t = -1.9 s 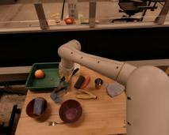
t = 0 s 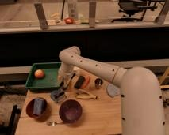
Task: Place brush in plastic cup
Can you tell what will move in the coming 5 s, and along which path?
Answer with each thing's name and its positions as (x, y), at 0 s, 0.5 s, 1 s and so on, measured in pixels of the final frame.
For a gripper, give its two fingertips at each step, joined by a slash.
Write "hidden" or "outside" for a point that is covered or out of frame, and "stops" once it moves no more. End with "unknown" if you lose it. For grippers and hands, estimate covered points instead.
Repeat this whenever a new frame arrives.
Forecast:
black-handled brush: (65, 88) (65, 89) (65, 89) (62, 90) (58, 93) (56, 94) (56, 93) (56, 93) (57, 97) (59, 102) (60, 102)
robot's right gripper: (62, 84)/(61, 84) (62, 85)/(61, 84) (62, 84)/(61, 84) (59, 86)/(58, 86) (55, 89)/(54, 89) (53, 91)/(51, 90) (56, 91)/(50, 90) (61, 91)/(45, 87) stops

